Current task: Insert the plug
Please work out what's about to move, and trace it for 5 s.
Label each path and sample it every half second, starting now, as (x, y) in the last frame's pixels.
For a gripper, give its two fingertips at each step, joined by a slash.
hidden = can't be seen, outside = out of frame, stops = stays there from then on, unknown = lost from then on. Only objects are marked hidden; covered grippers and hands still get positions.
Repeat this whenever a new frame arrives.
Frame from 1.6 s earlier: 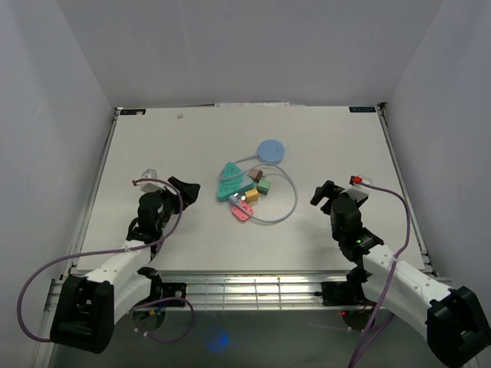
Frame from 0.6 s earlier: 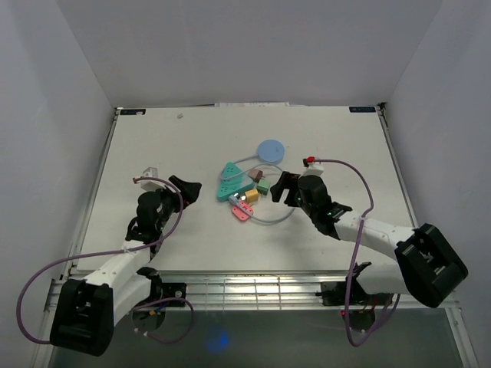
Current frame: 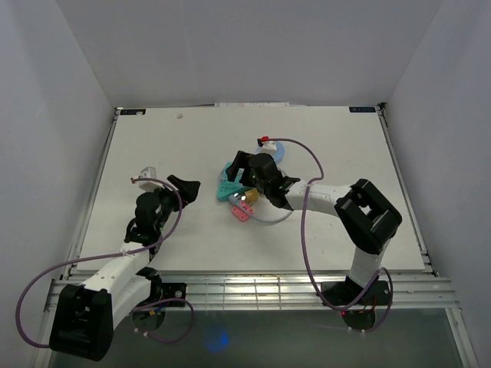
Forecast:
round blue power strip with cord: (271, 152) (263, 155) (255, 159) (254, 160) (266, 154) (272, 154) stops
yellow plug: (251, 196) (251, 195) (251, 194) (257, 191) (275, 183) (282, 177) (284, 174) stops
green plug: hidden hidden (263, 186) (270, 185) (287, 183) (294, 181) stops
robot's right gripper: (228, 169)/(248, 173) (226, 160)/(228, 161) (231, 133)/(233, 133) (290, 119)/(291, 120) (339, 134)/(340, 135) (352, 170)/(357, 179) (348, 168)/(364, 186) (309, 179)/(328, 192) (290, 169)/(311, 179) (281, 165)/(302, 172) (276, 168)/(293, 172)

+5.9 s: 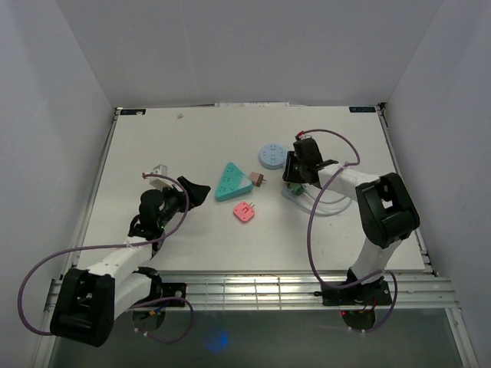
yellow plug: (289, 179) (265, 184) (239, 198) hidden hidden hidden hidden (249, 184) (252, 179) (248, 183) (241, 189)
robot's left gripper: (194, 192)/(209, 187) (209, 191)/(222, 190) (220, 193)/(232, 194) (229, 195)/(240, 197) (233, 197)/(239, 198) (233, 196)/(239, 197) (232, 195)/(239, 197) (221, 187)/(235, 190) (225, 189)/(239, 197) (232, 190)/(248, 202) (232, 186)/(248, 199)
robot's right gripper: (284, 177)/(291, 178) (259, 183)/(265, 180) (236, 204)/(240, 197) (233, 205)/(236, 198) (232, 207)/(235, 200) (232, 206)/(235, 199) (230, 205)/(234, 198) (240, 194)/(245, 188) (248, 180)/(254, 177) (245, 181)/(250, 179) (237, 189)/(242, 188)

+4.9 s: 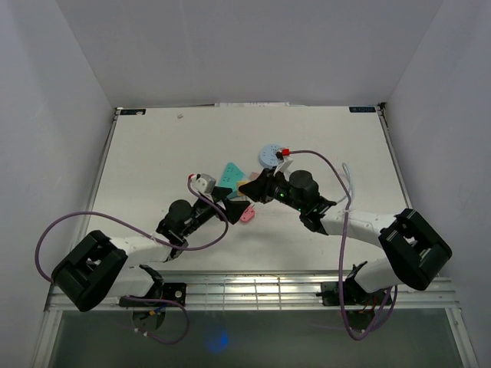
yellow plug: (244, 187) (236, 191) (233, 190) (229, 190) (228, 191) (230, 192) (231, 193) (254, 180) hidden hidden hidden
robot's left gripper: (233, 189)/(249, 201) (231, 187)/(247, 199) (233, 189)/(243, 196) (228, 188)/(239, 197) (228, 190)/(239, 198) (230, 191)/(240, 199) (231, 193)/(241, 201) (226, 188)/(241, 200) (221, 189)/(240, 198) stops
robot's right gripper: (240, 187)/(245, 185) (233, 190)/(238, 189) (230, 190)/(235, 188) (221, 192)/(232, 186) (221, 194)/(230, 188) (227, 191)/(236, 185) (229, 191)/(234, 188) (249, 177)/(254, 175) (279, 164)/(287, 164) (286, 153)/(295, 152) (282, 149)/(290, 148)

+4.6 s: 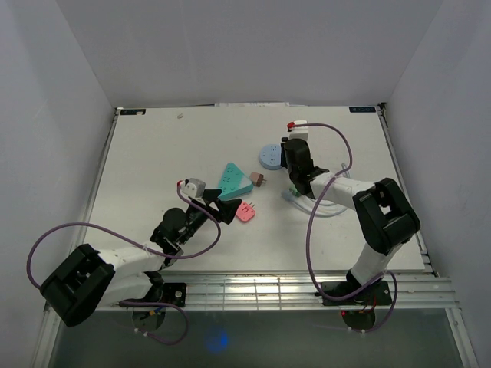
robot's right gripper: (286, 151)/(295, 151) (281, 148)/(289, 148) (281, 147)/(289, 146) (281, 145)/(290, 144) (284, 139)/(292, 139) (284, 142)/(292, 143) (282, 144)/(291, 144) (283, 147)/(291, 147) (284, 148)/(292, 149) (282, 155)/(290, 156) (282, 162)/(290, 163)

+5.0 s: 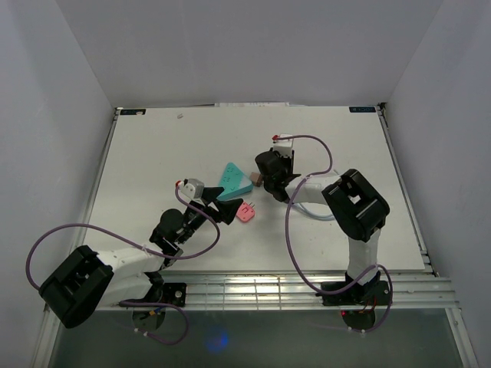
brown plug: (257, 179) hidden hidden (252, 178) (250, 177) (250, 177) (250, 177) (250, 177) (253, 174) (254, 170) (254, 169)
robot's left gripper: (224, 188)/(242, 198) (224, 188)/(242, 198) (224, 188)/(242, 198) (224, 188)/(242, 199) (224, 190)/(242, 200) (224, 187)/(243, 194) (214, 188)/(233, 187) (208, 195)/(226, 191) (213, 193)/(230, 189) (219, 195)/(229, 193) (222, 206)/(233, 204)
robot's right gripper: (282, 162)/(290, 163) (283, 164)/(290, 166) (285, 167)/(292, 169) (281, 173)/(289, 173) (268, 183)/(290, 179) (274, 187)/(298, 183) (275, 193)/(300, 190) (268, 196)/(292, 191) (267, 198)/(291, 191) (266, 197)/(288, 190) (265, 198)/(285, 190)

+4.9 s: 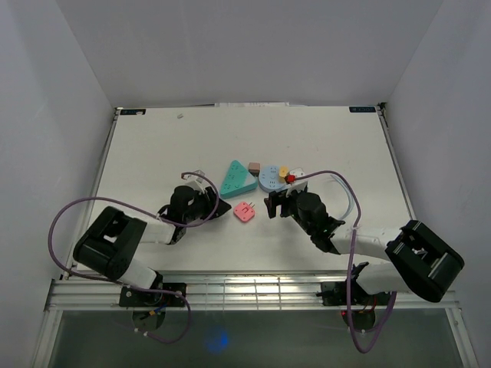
teal triangular power strip: (237, 181) (237, 181) (237, 181) (237, 181) (234, 191) (234, 190) (233, 191) (232, 192) (229, 194) (226, 196) (224, 196)
pink plug adapter: (244, 212) (244, 212) (244, 212) (244, 212) (244, 212) (244, 212) (244, 212) (244, 212) (250, 215) (255, 217) (255, 217)
robot's left gripper: (223, 207)/(230, 205) (218, 182)/(235, 178) (229, 151)/(248, 151) (237, 157)/(252, 160) (231, 167)/(238, 168) (215, 175)/(225, 174) (216, 189)/(226, 187) (219, 199)/(228, 198) (234, 216)/(242, 215) (224, 202)/(238, 202) (204, 184)/(218, 178)
robot's right gripper: (265, 198)/(285, 190) (266, 199)/(286, 190) (266, 198)/(286, 189) (267, 198)/(287, 189) (267, 198)/(287, 190) (261, 201)/(273, 195) (254, 197)/(255, 197) (250, 193)/(251, 193) (246, 189)/(247, 188) (239, 192)/(240, 191) (241, 188)/(243, 186)

